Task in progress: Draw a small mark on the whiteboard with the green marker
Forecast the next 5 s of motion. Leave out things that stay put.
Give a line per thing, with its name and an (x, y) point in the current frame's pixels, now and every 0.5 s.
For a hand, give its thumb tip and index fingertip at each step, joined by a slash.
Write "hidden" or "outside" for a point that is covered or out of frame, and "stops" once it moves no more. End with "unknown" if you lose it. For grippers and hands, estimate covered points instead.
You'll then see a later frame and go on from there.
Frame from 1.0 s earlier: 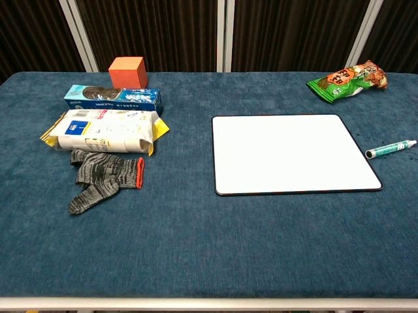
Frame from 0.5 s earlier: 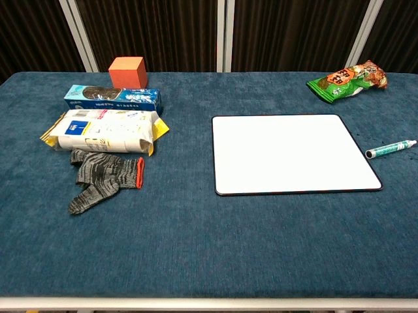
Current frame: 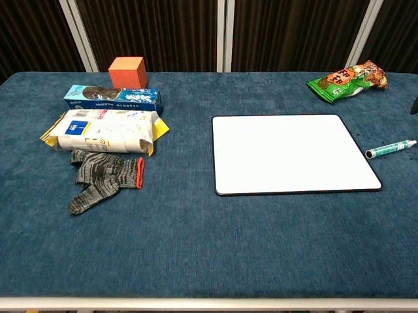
green and white marker: (391, 149) (391, 149) (391, 149) (390, 146) (369, 132) (320, 107) (284, 108) (260, 130) (274, 117) (278, 124) (290, 133)
five-fingered robot hand: outside (391, 155)/(377, 140) (386, 155)/(376, 143) (383, 153)/(376, 143) (363, 136)/(358, 126) (318, 104)/(319, 92) (283, 102)/(287, 94) (259, 126)/(260, 117) (273, 112)/(275, 103) (277, 119)/(278, 110) (288, 130)/(288, 120)

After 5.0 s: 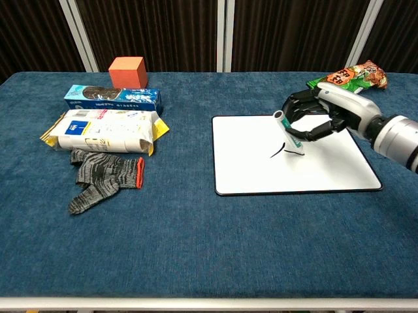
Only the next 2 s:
green and white marker: (290, 133) (335, 115) (396, 131) (390, 140) (385, 141)
five-fingered robot hand: (288, 130)/(288, 120) (332, 116)/(329, 103) (391, 138)/(382, 130) (386, 144)/(373, 136) (407, 124)/(383, 110)

